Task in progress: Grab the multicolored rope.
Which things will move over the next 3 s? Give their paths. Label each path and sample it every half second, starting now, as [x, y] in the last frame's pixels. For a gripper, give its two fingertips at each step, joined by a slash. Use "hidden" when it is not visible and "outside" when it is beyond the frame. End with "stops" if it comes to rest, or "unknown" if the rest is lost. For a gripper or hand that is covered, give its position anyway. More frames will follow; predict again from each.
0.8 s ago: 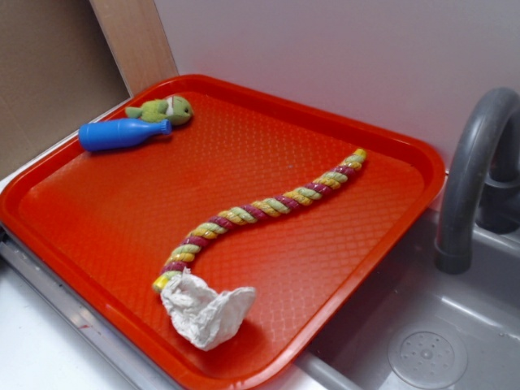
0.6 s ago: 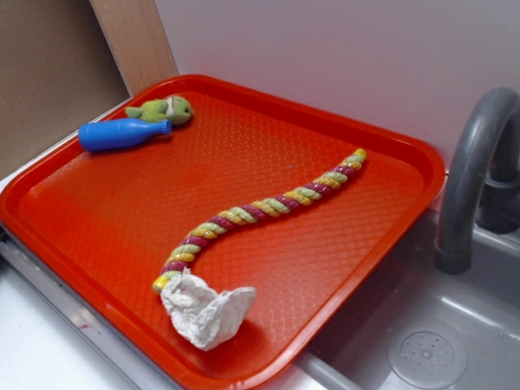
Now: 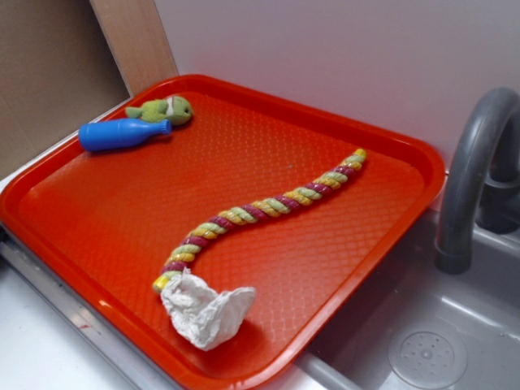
multicolored rope: [253, 211] [253, 211] [253, 211] [253, 211] [255, 211] [245, 204] [239, 199]
black robot gripper: outside [73, 56]/[40, 25] [205, 135]/[169, 94] [249, 213]/[218, 165] [266, 245]/[236, 192] [251, 234]/[231, 193] [242, 227]/[227, 194]

